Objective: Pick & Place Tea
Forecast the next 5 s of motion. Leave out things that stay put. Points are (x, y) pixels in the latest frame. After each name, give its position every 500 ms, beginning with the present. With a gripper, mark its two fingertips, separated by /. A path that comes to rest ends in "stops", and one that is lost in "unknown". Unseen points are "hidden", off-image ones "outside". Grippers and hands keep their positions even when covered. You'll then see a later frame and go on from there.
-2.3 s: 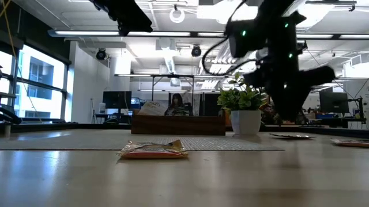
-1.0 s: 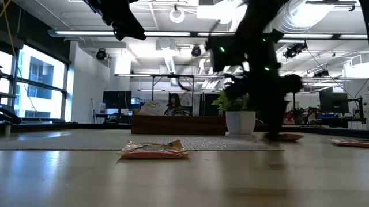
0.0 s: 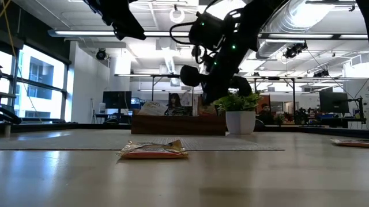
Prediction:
orange tea packet: (208, 108) (205, 114) stops
orange tea packet: (353, 143) (353, 143) (353, 143) (353, 143) (353, 144) (354, 143) (313, 133) (216, 81) (200, 86) (208, 109) (209, 114)
robot's right gripper: (204, 104)/(204, 104) (203, 104)/(207, 104) (181, 84)/(186, 84) (241, 70)/(244, 73) outside/(365, 123) (364, 151)/(361, 147) (332, 140)/(332, 139) (202, 66)/(202, 65) (207, 101)/(207, 101) (208, 105)/(207, 102) (201, 103)/(200, 96)

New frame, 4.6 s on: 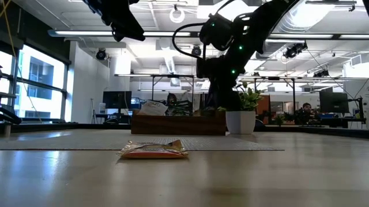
orange tea packet: (153, 151) (153, 151) (153, 151) (153, 151) (145, 146) (169, 113) (197, 102) (205, 110) (206, 112) (206, 115) (206, 116)
robot's left gripper: (145, 40)/(144, 34) (144, 40)/(143, 35) (143, 41)/(142, 35) (139, 40)/(138, 34) (140, 39)/(138, 32) (140, 39)/(138, 32) (140, 42)/(139, 36) (140, 43)/(139, 37) (139, 42)/(137, 36) (92, 43)/(86, 32) outside
robot's right gripper: (208, 106)/(208, 101) (200, 102)/(199, 96) (168, 75)/(167, 78) (157, 128)/(157, 129) (172, 174)/(171, 170) (176, 116)/(176, 116) (201, 93)/(201, 93) (209, 105)/(209, 104) (207, 103)/(206, 98) (190, 89)/(191, 83) (179, 82)/(180, 78)

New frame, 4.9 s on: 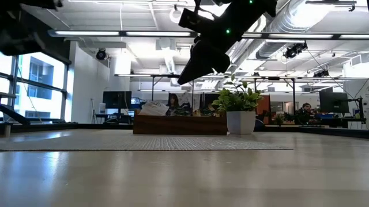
orange tea packet: hidden hidden hidden hidden (5, 155) (2, 157) (1, 158) (2, 157) (39, 149) (56, 145) (54, 145)
robot's left gripper: outside outside outside outside (11, 149)/outside (4, 143)/outside outside outside (75, 138)/(73, 141) (123, 126)/(124, 129) (74, 115)/(64, 113)
robot's right gripper: (179, 82)/(180, 78) (172, 75)/(173, 71) (168, 74)/(169, 71) (160, 65)/(160, 64) (152, 51)/(152, 52) (153, 54)/(153, 54) (154, 54)/(153, 55) (152, 50)/(151, 50) (165, 34)/(156, 41) (143, 71)/(142, 72) (84, 101)/(84, 101)

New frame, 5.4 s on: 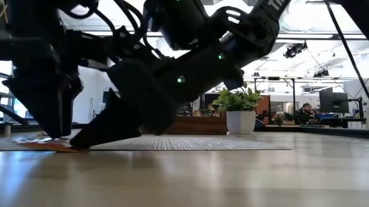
orange tea packet: (53, 144) (57, 145) (89, 119) (158, 88) (199, 89) (208, 104) (208, 114) stops
robot's left gripper: (68, 135)/(59, 138) (58, 145)/(50, 145) (71, 124)/(71, 124) (153, 73)/(153, 73) (195, 81)/(195, 81) (201, 95)/(201, 95) (201, 96)/(201, 100) (179, 67)/(181, 73) (117, 33)/(118, 27) (94, 14)/(86, 3) (98, 39)/(91, 29)
robot's right gripper: (78, 148)/(78, 148) (87, 159)/(87, 159) (118, 121)/(119, 121) (252, 67)/(252, 67) (268, 92)/(268, 92) (268, 89)/(268, 89) (267, 88)/(267, 88) (261, 60)/(261, 60) (281, 33)/(281, 33) (294, 19)/(294, 19) (296, 34)/(296, 34)

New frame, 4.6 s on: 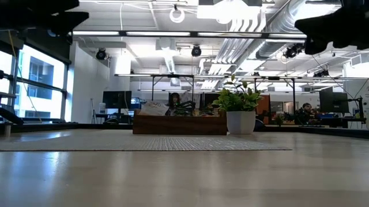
robot's left gripper: (90, 16)/(80, 4) (98, 44)/(91, 35) (97, 58)/(90, 50) stops
robot's right gripper: (296, 22)/(296, 22) (299, 35)/(299, 35) (301, 48)/(301, 48) (315, 46)/(314, 46) stops

